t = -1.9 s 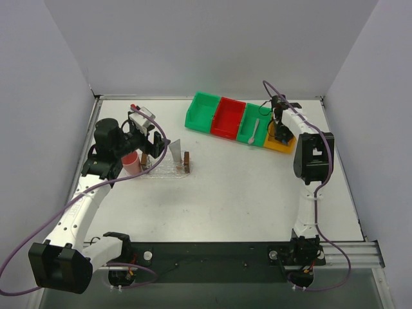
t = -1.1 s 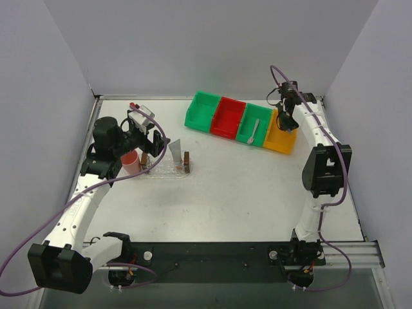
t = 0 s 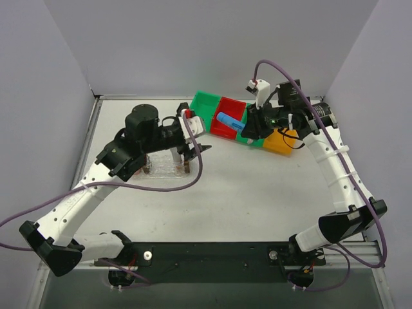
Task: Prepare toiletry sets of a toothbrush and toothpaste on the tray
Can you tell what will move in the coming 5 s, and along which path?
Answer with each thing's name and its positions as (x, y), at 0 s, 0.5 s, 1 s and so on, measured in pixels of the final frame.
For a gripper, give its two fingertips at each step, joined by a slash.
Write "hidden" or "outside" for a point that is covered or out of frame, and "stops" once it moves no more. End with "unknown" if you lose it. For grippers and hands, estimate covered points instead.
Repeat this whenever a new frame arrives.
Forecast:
blue toothpaste tube: (232, 123) (228, 136) (227, 143) hidden (221, 142) (212, 122) (215, 120) (217, 121) (217, 123) (218, 125) (220, 130)
robot's left gripper: (203, 120)/(212, 146) (226, 132)/(227, 158) (222, 130)/(223, 154) (222, 142)/(222, 149) (211, 144)/(212, 147) (205, 125)/(207, 128) (221, 125)/(223, 128) (223, 126)/(225, 128) (224, 128)/(225, 131) (219, 129)/(225, 141) (208, 121)/(215, 136)
robot's right gripper: (241, 135)/(242, 134) (231, 145)/(232, 144) (227, 153)/(228, 152) (227, 156)/(228, 155) (235, 147)/(241, 140) (238, 132)/(246, 125) (226, 124)/(233, 117) (216, 124)/(221, 119) (216, 125)/(218, 123) (217, 125)/(218, 124) (221, 130)/(222, 129)

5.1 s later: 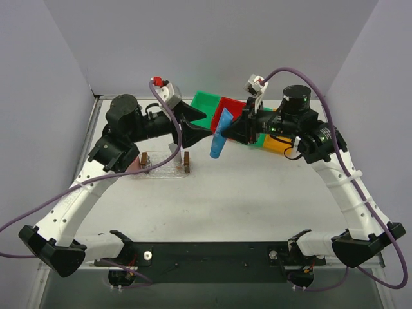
blue toothpaste tube: (221, 133) (219, 144) (217, 155) (216, 157) (215, 158) (216, 158) (214, 156) (194, 138) (160, 128) (151, 134) (154, 135)
robot's left gripper: (206, 115)/(213, 131) (213, 120)/(215, 136) (216, 126)/(214, 143) (217, 129)/(213, 144) (218, 134)/(214, 147) (217, 144)/(217, 146) (217, 143)/(217, 143) (193, 126)/(193, 126) (153, 112)/(153, 112) (148, 129)/(148, 129) (149, 127)/(149, 127)
robot's right gripper: (222, 133)/(222, 132) (219, 148)/(219, 147) (217, 155)/(217, 154) (215, 158)/(215, 156) (215, 158)/(215, 157) (216, 159)/(216, 158) (216, 159)/(217, 154) (219, 154)/(224, 142) (222, 152)/(228, 140) (225, 150)/(232, 139) (226, 149)/(232, 139)

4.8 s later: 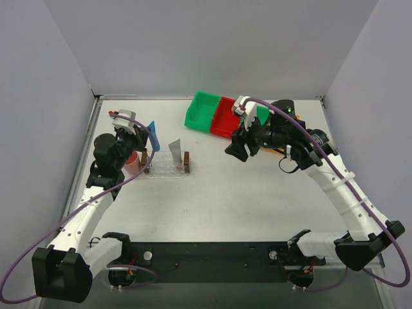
blue toothpaste tube: (153, 136) (156, 135) (159, 141) (161, 144) (162, 145) (163, 147) (164, 148) (165, 150) (165, 152) stops
robot's left gripper: (149, 128)/(149, 128) (151, 128)/(151, 128) (154, 133)/(154, 133) (156, 136)/(156, 136) (157, 137)/(157, 137) (158, 139)/(158, 139) (159, 140)/(159, 140) (161, 142)/(161, 142) (161, 144)/(161, 144) stops

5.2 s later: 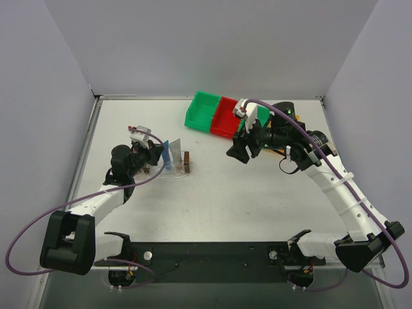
pink toothbrush: hidden hidden (254, 132) (254, 132) (254, 132) (254, 132) (254, 132) (254, 129) (250, 126) (235, 128) (230, 137)
robot's left gripper: (162, 145)/(164, 146) (154, 142)/(169, 147) (138, 124)/(158, 128) (129, 126)/(150, 129) (128, 127)/(150, 130) (129, 127)/(150, 130) (129, 128)/(150, 130) (130, 128)/(151, 131) (135, 127)/(155, 132) (170, 114)/(184, 134) (200, 126)/(204, 150)
robot's right gripper: (227, 152)/(234, 142) (229, 148)/(236, 138) (240, 125)/(250, 121) (244, 125)/(253, 123) (248, 131)/(256, 130) (249, 134)/(255, 134) (250, 134)/(253, 134) (251, 134)/(251, 134) (255, 123)/(255, 123) (236, 132)/(237, 132) (227, 143)/(227, 143)

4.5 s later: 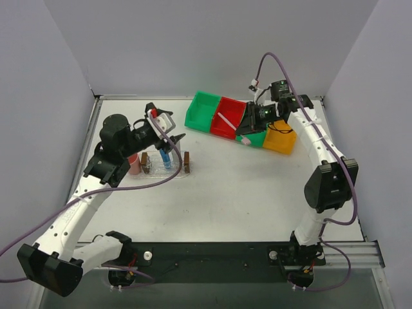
pink toothbrush: (234, 128) (230, 137) (225, 146) (226, 149) (217, 154) (213, 145) (210, 131) stops
robot's left gripper: (172, 113)/(186, 134) (202, 126)/(205, 150) (212, 128)/(212, 149) (213, 142)/(213, 143) (206, 156)/(206, 158) (194, 135)/(196, 137) (212, 135)/(214, 137) (217, 141)/(217, 143) (216, 140)/(217, 143) (198, 122)/(207, 139) (195, 105)/(207, 119)
robot's right gripper: (235, 134)/(235, 134) (226, 143)/(226, 143) (222, 149)/(222, 149) (222, 150)/(222, 150) (230, 130)/(233, 129) (232, 133)/(236, 128) (216, 134)/(221, 127) (208, 132)/(211, 127) (206, 133)/(206, 133) (213, 129)/(213, 129) (211, 132)/(211, 132)

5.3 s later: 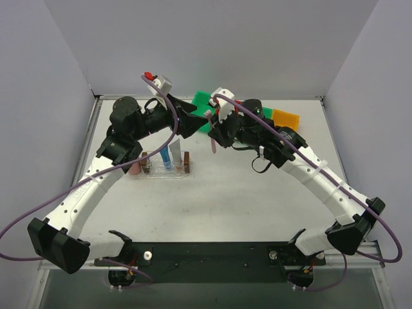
pink toothbrush: (211, 131) (208, 131) (208, 131) (207, 131) (207, 131) (206, 131) (178, 118) (154, 120) (141, 129) (144, 137) (147, 138)
robot's left gripper: (196, 107)/(208, 119) (199, 108)/(209, 119) (201, 113)/(211, 122) (206, 117)/(210, 122) (207, 117)/(210, 120) (206, 117)/(209, 120) (176, 105)/(180, 108) (146, 101)/(151, 104) (138, 119)/(143, 121) (141, 124)/(146, 126) (143, 126)/(148, 127)
robot's right gripper: (209, 134)/(209, 133) (206, 134)/(206, 134) (205, 133)/(205, 133) (205, 135)/(205, 134) (205, 135)/(205, 134) (201, 138)/(208, 129) (224, 125)/(235, 116) (231, 129)/(242, 121) (234, 131)/(245, 123) (235, 133)/(246, 125) (234, 134)/(244, 126)

